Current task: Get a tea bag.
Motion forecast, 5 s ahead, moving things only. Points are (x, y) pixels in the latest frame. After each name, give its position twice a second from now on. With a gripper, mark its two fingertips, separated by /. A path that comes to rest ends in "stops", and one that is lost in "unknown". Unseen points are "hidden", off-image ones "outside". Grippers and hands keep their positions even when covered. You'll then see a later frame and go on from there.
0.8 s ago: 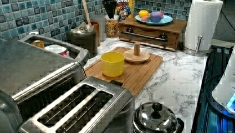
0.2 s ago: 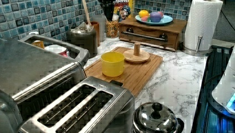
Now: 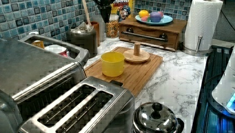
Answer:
pyramid tea bag: (84, 27) (84, 27) (84, 27) (84, 27) (84, 27) (85, 27) (86, 27) (88, 27) (87, 21) (87, 13) (94, 9)
black robot gripper: (105, 23)/(108, 22) (98, 20)/(106, 20) (91, 18)/(103, 18) (83, 20)/(99, 20) (76, 24)/(94, 24) (80, 28)/(91, 27) (84, 28)/(89, 27) (86, 26)/(88, 26) (86, 18)/(88, 18) (86, 10)/(88, 10) (92, 6)/(94, 6)

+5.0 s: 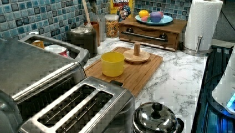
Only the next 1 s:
pyramid tea bag: (94, 9) (101, 12) (107, 14)
black robot gripper: (92, 6)/(94, 6) (98, 9)/(100, 8) (104, 12)/(107, 11)

